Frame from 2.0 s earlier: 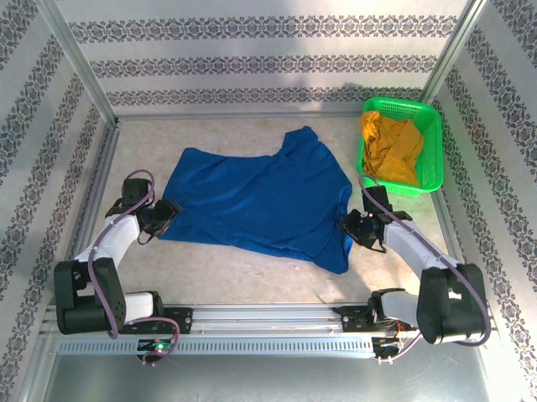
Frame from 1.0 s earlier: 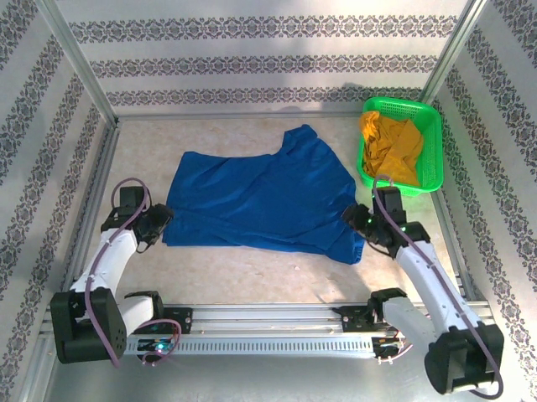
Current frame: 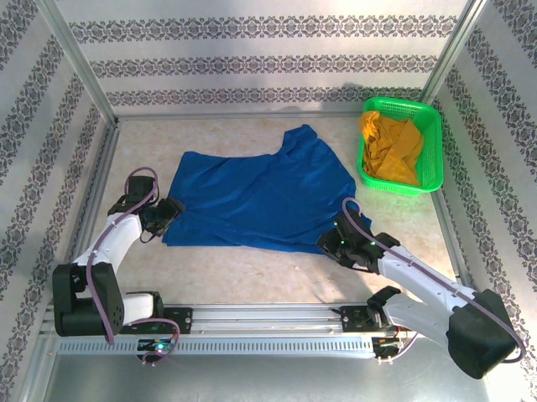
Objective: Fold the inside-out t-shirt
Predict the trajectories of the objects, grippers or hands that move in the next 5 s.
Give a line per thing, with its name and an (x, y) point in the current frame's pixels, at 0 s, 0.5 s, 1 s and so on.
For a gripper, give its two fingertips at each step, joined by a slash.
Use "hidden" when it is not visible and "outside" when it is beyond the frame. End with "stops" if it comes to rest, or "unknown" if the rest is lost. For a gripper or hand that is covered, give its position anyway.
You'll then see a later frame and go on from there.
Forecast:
robot's left gripper: (168, 224)/(180, 211) (170, 220)/(182, 208) (172, 218)/(184, 206) (170, 215)/(183, 203) (170, 211)/(185, 200) (169, 216)/(183, 206) (169, 218)/(183, 210) (175, 214)/(175, 214) (167, 195)/(167, 195) (160, 192)/(175, 183) (166, 232)/(180, 220)
robot's right gripper: (321, 244)/(331, 252) (326, 241)/(326, 241) (316, 198)/(316, 198) (329, 182)/(339, 190) (335, 198)/(345, 205) (305, 195)/(317, 200) (308, 203)/(309, 203) (310, 186)/(311, 186) (306, 179)/(306, 179) (315, 187)/(330, 194) (323, 233)/(339, 240)

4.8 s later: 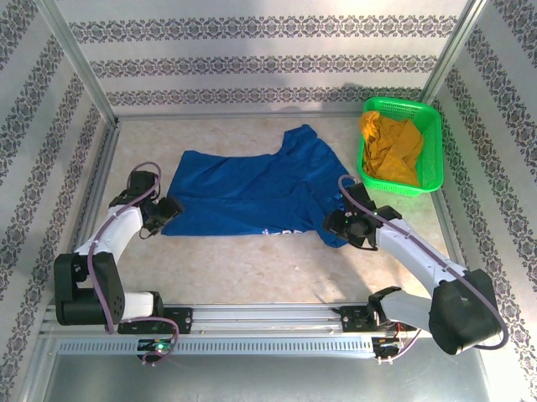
blue t-shirt: (267, 190) (267, 191) (267, 191) (264, 198) (262, 199) (262, 200) (264, 204) stops
robot's left gripper: (164, 223)/(178, 211) (167, 240)/(181, 227) (168, 225)/(168, 225) (153, 222)/(153, 222) (143, 223)/(154, 212) (156, 224)/(166, 212) (153, 227)/(163, 215) stops
robot's right gripper: (328, 226)/(343, 234) (327, 237)/(334, 241) (348, 232)/(349, 232) (348, 236)/(355, 240) (350, 230)/(361, 238) (350, 240)/(351, 242) (354, 252)/(359, 259) (338, 206)/(347, 213) (328, 212)/(338, 216) (333, 221)/(334, 221) (338, 200)/(339, 200)

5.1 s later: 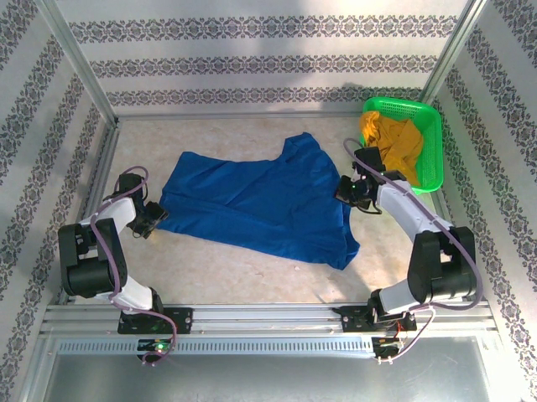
blue t-shirt: (264, 204) (264, 203) (264, 203) (264, 203) (264, 203) (263, 203) (263, 203) (263, 203) (263, 203) (258, 209) (255, 211)
robot's left gripper: (152, 230)/(163, 218) (152, 230)/(163, 219) (152, 230)/(163, 219) (152, 230)/(163, 218) (152, 230)/(163, 218) (153, 230)/(163, 218) (144, 208)/(157, 196) (154, 231)/(167, 219) (162, 226)/(162, 226) (148, 230)/(148, 230) (135, 219)/(148, 205)
robot's right gripper: (340, 197)/(341, 197) (341, 191)/(351, 196) (299, 192)/(310, 193) (293, 204)/(300, 204) (297, 204)/(298, 204) (296, 189)/(306, 191) (319, 218)/(336, 223) (334, 257)/(349, 265) (341, 261)/(342, 261) (343, 261)/(344, 261) (340, 235)/(353, 242)

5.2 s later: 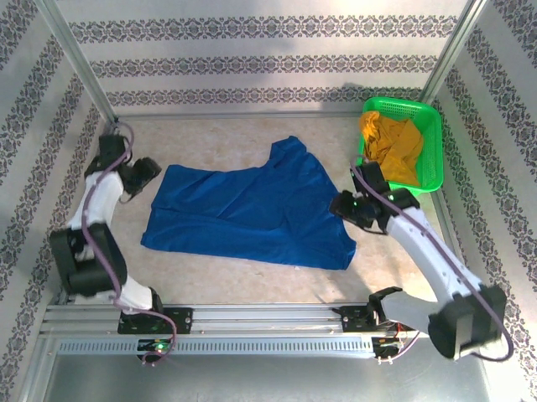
blue t-shirt: (254, 212) (254, 212) (254, 212) (252, 211) (249, 209) (249, 209) (249, 209) (249, 209) (249, 209) (249, 208) (253, 197)
robot's left gripper: (143, 184)/(156, 172) (171, 167)/(186, 163) (167, 169)/(181, 167) (171, 170)/(171, 170) (168, 161)/(169, 161) (171, 161)/(171, 161) (172, 164)/(172, 164) (172, 164)/(172, 164) (173, 164)/(173, 164) (173, 159)/(173, 158) (171, 152)/(171, 152)
robot's right gripper: (335, 209)/(348, 215) (309, 159)/(321, 164) (305, 143)/(317, 148) (299, 131)/(310, 136) (292, 124)/(303, 129) (288, 132)/(299, 138) (292, 127)/(296, 130) (287, 129)/(292, 133) (285, 131)/(293, 137) (290, 135)/(290, 135) (293, 100)/(293, 101)

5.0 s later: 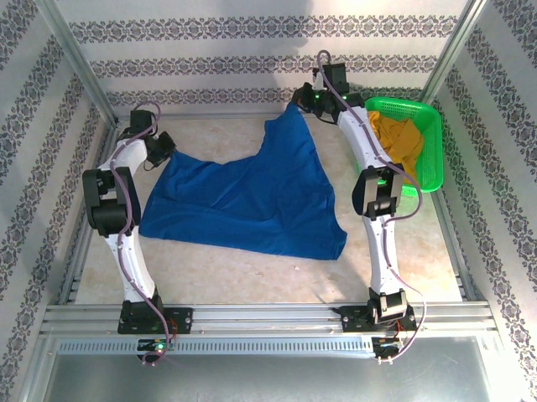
blue t-shirt: (253, 197) (247, 203) (245, 206) (244, 211) (243, 215) stops
robot's left gripper: (171, 152)/(171, 152) (162, 153)/(162, 153) (162, 156)/(162, 156) (155, 160)/(155, 160) (151, 189)/(155, 181) (160, 175)/(165, 166) (170, 169)/(176, 160) (173, 179)/(179, 171) stops
robot's right gripper: (293, 100)/(293, 100) (291, 141)/(292, 141) (301, 149)/(302, 149) (302, 176)/(303, 176) (313, 220)/(324, 225) (281, 186)/(294, 190) (281, 197)/(292, 200) (286, 200)/(287, 200) (260, 210)/(261, 210) (285, 191)/(298, 195) (283, 195)/(293, 197)

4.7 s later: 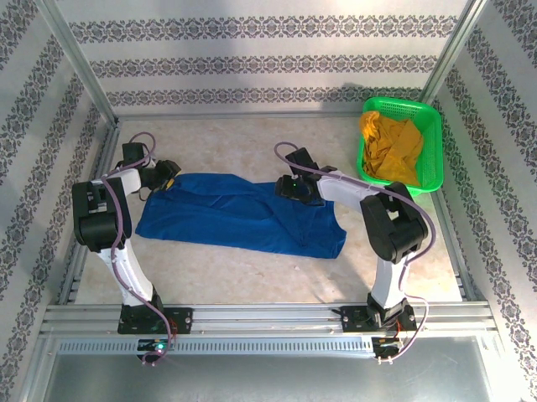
blue t-shirt: (243, 215) (243, 215) (243, 215) (243, 215) (242, 216) (242, 217) (242, 217) (243, 216) (243, 215) (249, 216) (258, 218)
robot's left gripper: (173, 180)/(179, 172) (173, 180)/(179, 172) (173, 180)/(179, 172) (173, 180)/(179, 172) (173, 180)/(179, 172) (174, 180)/(180, 172) (173, 173)/(178, 165) (173, 174)/(178, 165) (172, 179)/(178, 170) (178, 209)/(184, 200) (176, 212)/(183, 202)
robot's right gripper: (281, 191)/(294, 194) (287, 198)/(288, 198) (283, 196)/(294, 198) (284, 204)/(292, 205) (289, 202)/(289, 202) (263, 221)/(274, 222) (306, 199)/(321, 205) (309, 193)/(309, 193) (317, 190)/(329, 195) (311, 238)/(319, 244) (340, 234)/(346, 243)

